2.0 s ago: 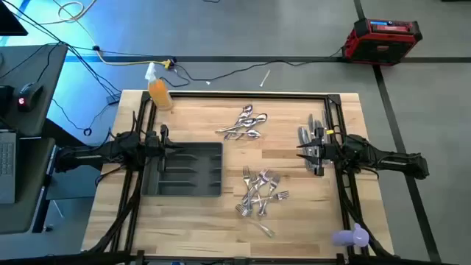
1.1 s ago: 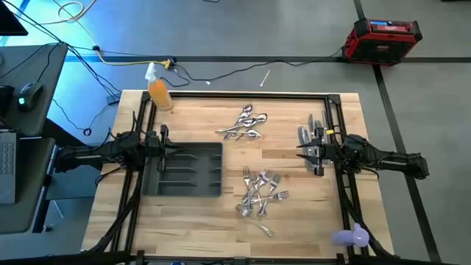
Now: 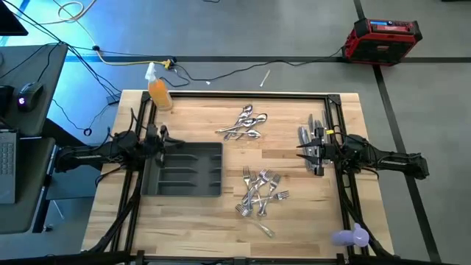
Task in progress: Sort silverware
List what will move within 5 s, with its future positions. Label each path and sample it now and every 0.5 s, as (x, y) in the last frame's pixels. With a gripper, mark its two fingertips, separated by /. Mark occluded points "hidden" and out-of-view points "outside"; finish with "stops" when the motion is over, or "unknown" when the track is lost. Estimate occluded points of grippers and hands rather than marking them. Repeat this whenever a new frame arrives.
metal spoon: (241, 133) (241, 133) (241, 133) (241, 133) (241, 133) (241, 133) (240, 132) (224, 131) (195, 142) (187, 146) (189, 151)
robot's left gripper: (186, 143)/(186, 143) (190, 123)/(190, 124) (220, 118)/(221, 119) (238, 122)/(238, 122) (243, 127)/(243, 128) (240, 128)/(240, 131) (239, 130)/(239, 131) (236, 123)/(236, 123) (196, 146)/(196, 146) (189, 148)/(189, 148) (193, 146)/(193, 149)
robot's right gripper: (296, 154)/(296, 148) (297, 153)/(297, 147) (300, 140)/(299, 136) (300, 132)/(302, 128) stops

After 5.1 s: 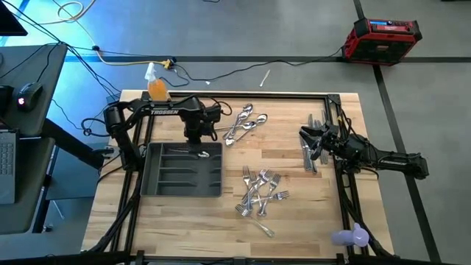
metal spoon: (251, 127) (251, 127) (251, 127) (251, 127) (251, 127) (251, 127) (254, 128) (256, 133) (247, 136) (241, 148) (252, 161)
robot's left gripper: (192, 142)/(192, 146) (204, 146)/(203, 150) (233, 121)/(235, 124) (243, 121)/(244, 125) (244, 123)/(245, 127) (246, 127)/(247, 131) (246, 130)/(246, 130) (252, 134)/(252, 134) (242, 129)/(242, 129) (233, 133)/(233, 133) (239, 143)/(239, 143)

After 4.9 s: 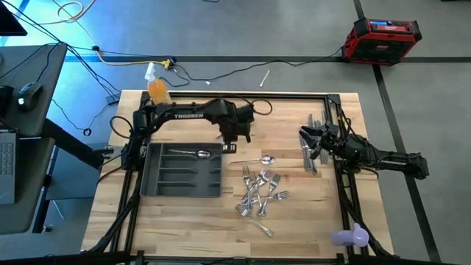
metal spoon: (252, 160) (254, 162) (256, 163) (257, 164) (257, 158) (256, 152) (255, 146) (254, 143) stops
robot's left gripper: (234, 140)/(234, 140) (255, 155)/(253, 160) (260, 162)/(258, 167) (259, 162)/(258, 162) (259, 155)/(259, 155) (253, 148)/(253, 148) (254, 135)/(255, 140) (259, 139)/(258, 143) (261, 134)/(260, 137) (257, 134)/(256, 137) (255, 132)/(254, 135)

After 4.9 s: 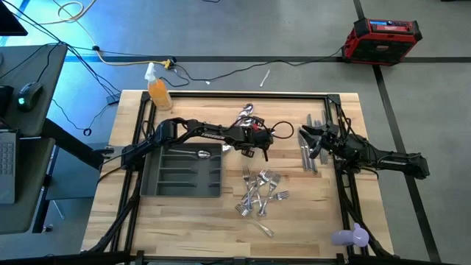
metal spoon: (252, 142) (251, 142) (252, 141) (241, 141) (218, 144) (194, 147) (186, 149) (188, 149) (192, 147) stops
robot's left gripper: (256, 131)/(255, 134) (254, 132)/(254, 132) (256, 139)/(256, 139) (247, 144)/(247, 144) (219, 144)/(219, 144) (192, 149)/(192, 149) (189, 151)/(189, 151) (189, 148)/(189, 149) (205, 136)/(205, 140) (225, 125)/(225, 130) (235, 150)/(233, 154)

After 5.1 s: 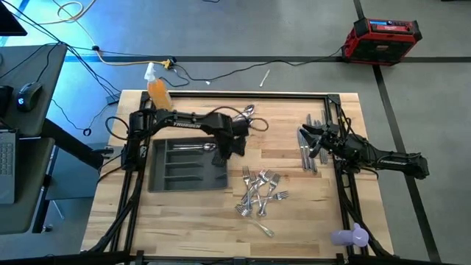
metal spoon: (236, 129) (236, 129) (236, 129) (236, 129) (236, 129) (238, 129) (244, 133) (249, 136) (250, 140) (251, 143) (250, 145)
metal spoon: (234, 136) (234, 136) (234, 136) (234, 136) (234, 136) (233, 136) (234, 140) (234, 144) stops
robot's left gripper: (230, 155)/(229, 158) (228, 159)/(227, 161) (244, 128)/(245, 130) (242, 124)/(242, 127) (238, 124)/(239, 128) (235, 121)/(236, 125) (242, 132)/(242, 132) (254, 137)/(254, 138) (256, 140)/(255, 144) (255, 141)/(254, 145) (253, 145)/(253, 146)

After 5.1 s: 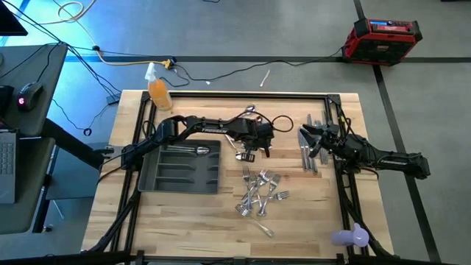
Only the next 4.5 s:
metal spoon: (250, 145) (250, 150) (253, 149) (256, 151) (259, 149) (265, 158) stops
robot's left gripper: (254, 146)/(254, 146) (257, 151)/(257, 151) (258, 153)/(258, 153) (263, 154)/(263, 154) (266, 147)/(266, 147) (268, 159)/(268, 159) (268, 148)/(269, 151) (268, 150)/(267, 156) (275, 149)/(274, 154) (276, 149)/(274, 155)

